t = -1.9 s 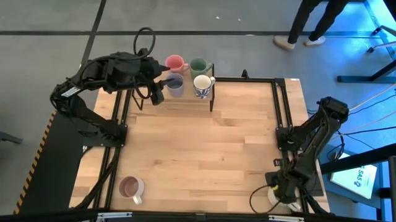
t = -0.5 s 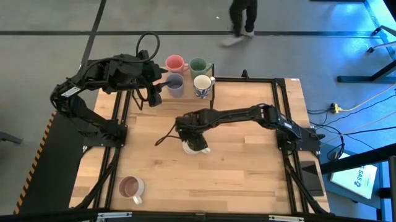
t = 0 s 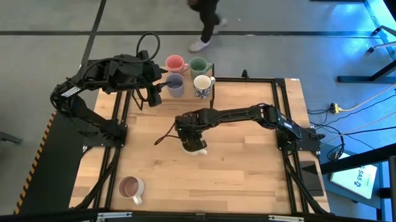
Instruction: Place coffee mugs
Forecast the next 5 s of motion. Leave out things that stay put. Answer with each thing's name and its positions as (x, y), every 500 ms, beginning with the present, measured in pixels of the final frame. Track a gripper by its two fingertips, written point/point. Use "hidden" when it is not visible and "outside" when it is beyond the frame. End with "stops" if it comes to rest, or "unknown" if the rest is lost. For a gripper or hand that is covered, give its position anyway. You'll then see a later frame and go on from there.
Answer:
white mug with green interior: (194, 144) (194, 144) (194, 144) (194, 144) (192, 142) (188, 138) (184, 133) (172, 111) (151, 71) (147, 58) (151, 63)
robot's left gripper: (168, 72)/(171, 82) (164, 79)/(166, 88) (164, 104)/(163, 113) (184, 143)/(179, 150) (189, 147)/(184, 153) (189, 148)/(186, 153) (185, 147)/(185, 148) (175, 118)/(175, 118) (155, 78)/(156, 78) (153, 64)/(153, 65) (158, 67)/(159, 67)
robot's right gripper: (191, 136)/(190, 134) (188, 135)/(184, 127) (230, 129)/(228, 121) (249, 144)/(248, 136) (248, 150)/(247, 141) (246, 152)/(245, 143) (244, 151)/(243, 142) (244, 149)/(243, 140) stops

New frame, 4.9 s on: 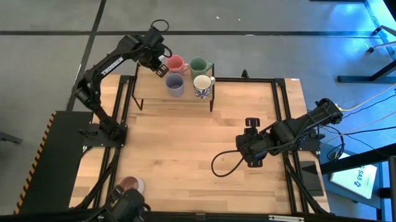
white mug with pink interior: (131, 188) (131, 188) (131, 188) (131, 188) (131, 188) (131, 188) (131, 188) (131, 188) (131, 188) (132, 187) (139, 181)
robot's left gripper: (158, 67)/(159, 68) (157, 74)/(157, 74) (158, 74)/(159, 74) (158, 74)/(159, 75) (157, 68)/(161, 72) (150, 62)/(154, 67) (152, 102)/(152, 108) (137, 156)/(136, 163) (134, 172)/(131, 181) (135, 170)/(133, 177) (140, 172)/(140, 173)

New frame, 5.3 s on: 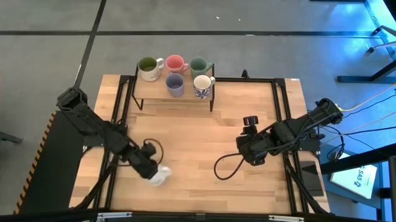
white mug with pink interior: (157, 174) (161, 139) (152, 102) (149, 91) (148, 86) stops
robot's left gripper: (150, 168)/(151, 168) (153, 134)/(154, 134) (144, 99)/(144, 99) (137, 86)/(137, 86) (141, 83)/(141, 83) (139, 81)/(140, 82) (140, 81)/(141, 82) (140, 80)/(145, 84) (138, 77)/(144, 79) (137, 61)/(137, 67) (138, 79)/(138, 85)
robot's right gripper: (242, 144)/(241, 135) (246, 141)/(244, 132) (246, 140)/(244, 132) (246, 139)/(244, 131) (246, 140)/(244, 131) (246, 140)/(244, 131) (245, 140)/(244, 132) (245, 141)/(243, 132) (242, 139)/(240, 130) (242, 119)/(240, 109) (280, 93)/(282, 83)

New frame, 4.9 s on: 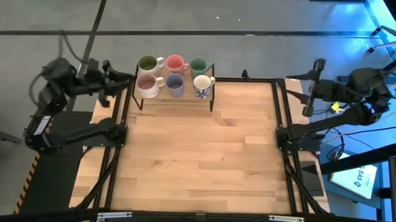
robot's left gripper: (133, 74)/(132, 81) (156, 97)/(155, 101) (162, 113)/(160, 118) (160, 116)/(159, 122) (160, 123)/(159, 128) (161, 122)/(159, 128) (162, 127)/(160, 132) stops
robot's right gripper: (279, 90)/(281, 79) (269, 106)/(271, 97) (275, 102)/(278, 94) (271, 105)/(274, 97) (256, 115)/(259, 108) (251, 119)/(254, 112) stops

